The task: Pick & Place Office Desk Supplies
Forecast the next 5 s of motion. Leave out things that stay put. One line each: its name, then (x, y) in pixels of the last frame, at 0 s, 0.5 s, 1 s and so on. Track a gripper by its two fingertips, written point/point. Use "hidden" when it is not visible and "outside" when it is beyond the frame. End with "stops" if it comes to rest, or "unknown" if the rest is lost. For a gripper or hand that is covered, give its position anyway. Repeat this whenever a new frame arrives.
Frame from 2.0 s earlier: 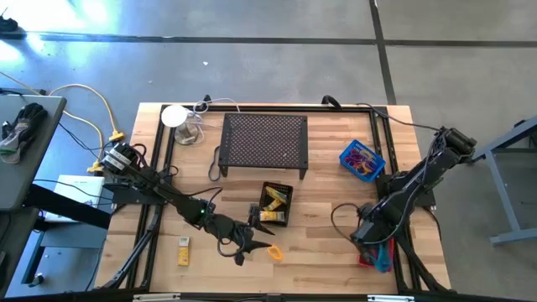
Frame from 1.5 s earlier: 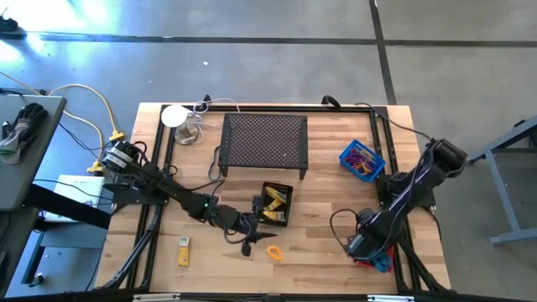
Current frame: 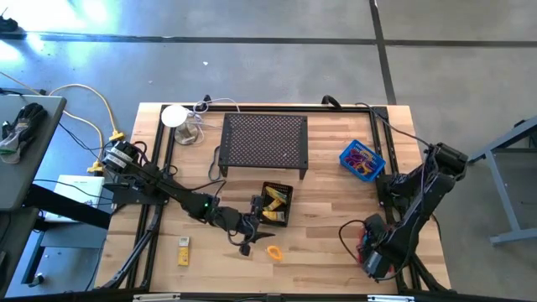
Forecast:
robot's left gripper: (278, 225)/(275, 235) (271, 228)/(270, 238) (240, 227)/(240, 236) (224, 248)/(224, 257) (207, 268)/(208, 276) (206, 265)/(210, 272) (213, 253)/(219, 262) (192, 247)/(203, 254) (177, 243)/(191, 249) (174, 246)/(188, 251) (179, 243)/(193, 247)
robot's right gripper: (378, 241)/(388, 236) (339, 227)/(346, 218) (313, 228)/(318, 216) (302, 231)/(305, 220) (297, 238)/(300, 227) (291, 245)/(292, 233) (289, 244)/(289, 232) (289, 247)/(289, 235) stops

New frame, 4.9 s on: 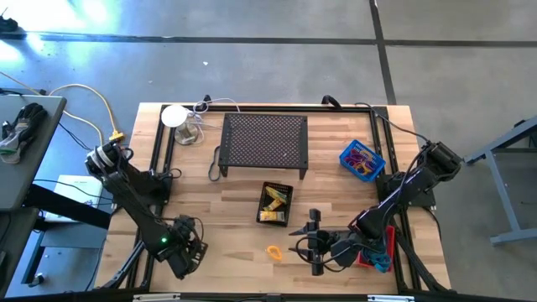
robot's left gripper: (181, 241)/(194, 247) (180, 246)/(194, 250) (179, 248)/(191, 252) (186, 248)/(191, 252) (233, 230)/(236, 234) (267, 198)/(270, 202) (273, 200)/(277, 206) (273, 203)/(277, 209) (273, 202)/(276, 208) (273, 199)/(277, 210) (269, 221)/(269, 234)
robot's right gripper: (289, 248)/(289, 236) (290, 251)/(289, 239) (290, 253)/(289, 240) (290, 252)/(289, 240) (292, 257)/(290, 245) (297, 264)/(295, 252) stops

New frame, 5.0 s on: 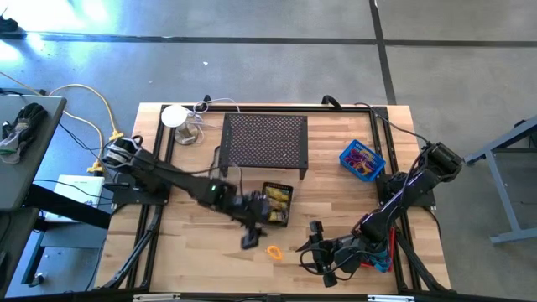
small orange loop: (274, 253) (274, 253) (274, 253) (274, 253) (274, 253) hidden (276, 286) (278, 284) (281, 279) (284, 275) (284, 273)
robot's left gripper: (269, 221)/(269, 234) (262, 253)/(259, 268) (270, 254)/(264, 266) (277, 249)/(272, 262) (272, 250)/(268, 262) (269, 249)/(269, 250) (273, 270)/(273, 271) (285, 282)/(284, 283) (283, 279)/(283, 279) (281, 279)/(280, 280) (283, 274)/(282, 275)
robot's right gripper: (299, 265)/(297, 253) (300, 270)/(297, 258) (297, 270)/(294, 258) (296, 279)/(293, 267) (293, 281)/(291, 270) (293, 282)/(290, 271) (293, 285)/(290, 273) (277, 274)/(273, 261) (284, 283)/(277, 271) (285, 285)/(278, 273) (280, 276)/(276, 270)

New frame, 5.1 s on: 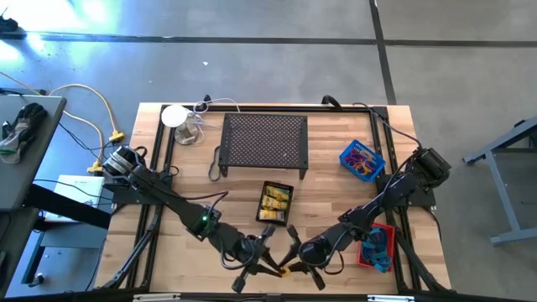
small orange loop: (284, 273) (282, 272) (298, 259) hidden hidden hidden hidden (352, 157) stops
robot's left gripper: (283, 274)/(283, 275) (283, 271)/(279, 279) (277, 267)/(273, 279) (262, 269)/(257, 280) (260, 264)/(255, 275) (261, 261)/(256, 272) (263, 250)/(259, 261) (227, 219)/(226, 229) (207, 200)/(207, 209) (207, 182)/(208, 191) (213, 176)/(214, 184)
robot's right gripper: (279, 274)/(277, 271) (280, 274)/(279, 273) (295, 259)/(295, 258) (332, 184)/(333, 183) (360, 158)/(361, 158) (354, 157)/(355, 157) (351, 145)/(358, 141) (326, 167)/(332, 161) (307, 198)/(310, 189) (303, 202)/(306, 193) (301, 207)/(303, 198)

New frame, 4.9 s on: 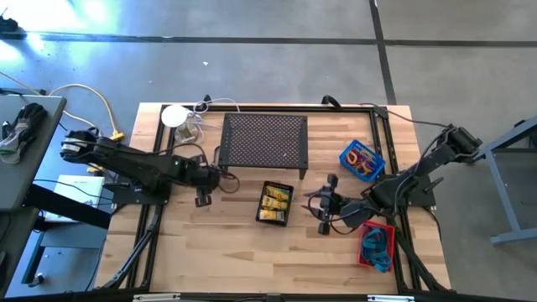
coiled teal cable: (216, 164) (215, 164) (214, 164) (213, 164) (213, 164) (213, 165) (225, 190) (246, 219) (259, 235) (258, 232) (256, 229)
robot's left gripper: (211, 178)/(212, 186) (213, 173)/(215, 181) (214, 175)/(216, 183) (210, 177)/(212, 185) (211, 177)/(213, 185) (212, 180)/(212, 180) (231, 202)/(231, 202) (253, 232)/(253, 232) (262, 232)/(262, 232) (262, 232)/(262, 232) (258, 237)/(258, 237)
robot's right gripper: (301, 205)/(303, 196) (301, 207)/(302, 198) (300, 207)/(302, 198) (299, 207)/(301, 198) (299, 207)/(301, 198) (299, 208)/(301, 199) (298, 217)/(298, 208) (287, 229)/(287, 219) (273, 230)/(271, 215) (257, 242)/(253, 220) (249, 250)/(244, 230)

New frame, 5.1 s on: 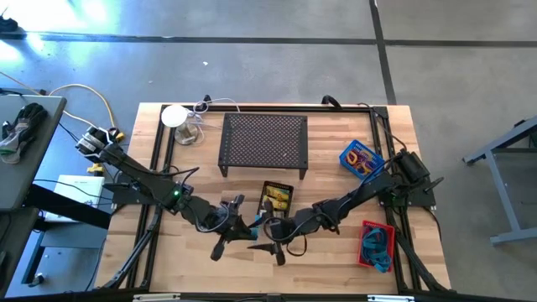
coiled teal cable: (255, 228) (256, 230) (256, 231) (279, 241) (317, 243) (355, 243) (369, 247) hidden hidden hidden hidden
robot's left gripper: (258, 237)/(258, 238) (256, 241)/(256, 241) (258, 240)/(255, 248) (265, 241)/(261, 251) (265, 239)/(261, 249) (270, 226)/(268, 235) (275, 209)/(274, 218) stops
robot's right gripper: (248, 248)/(245, 231) (246, 237)/(246, 237) (248, 238)/(248, 238) (264, 249)/(264, 249) (312, 243)/(312, 243) (358, 245)/(358, 245) (367, 235)/(367, 235) (376, 238)/(376, 238) (371, 244)/(371, 244) (368, 241)/(371, 239) (372, 235)/(381, 232)

